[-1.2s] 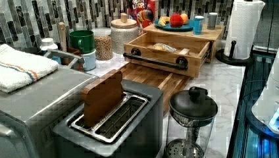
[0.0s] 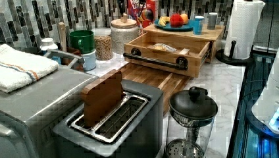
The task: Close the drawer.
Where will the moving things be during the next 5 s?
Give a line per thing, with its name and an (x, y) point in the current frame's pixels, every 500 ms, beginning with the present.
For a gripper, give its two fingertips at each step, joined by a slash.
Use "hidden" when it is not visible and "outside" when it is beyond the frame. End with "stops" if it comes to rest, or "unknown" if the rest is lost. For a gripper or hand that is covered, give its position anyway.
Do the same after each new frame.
wooden drawer with black handle: (166, 53) (166, 53) (166, 53) (166, 53) (166, 53) (167, 52) (170, 50) (175, 46) (179, 43) (182, 41) (182, 41)
black robot gripper: (121, 10)/(141, 10) (123, 31)/(140, 30) (131, 52)/(138, 50) (138, 65)/(141, 63) (144, 72)/(146, 70) (151, 72)/(152, 70) (157, 66)/(158, 64) (160, 59)/(162, 57) (164, 53)/(165, 51) (165, 48)/(166, 47) (161, 50)/(162, 48)

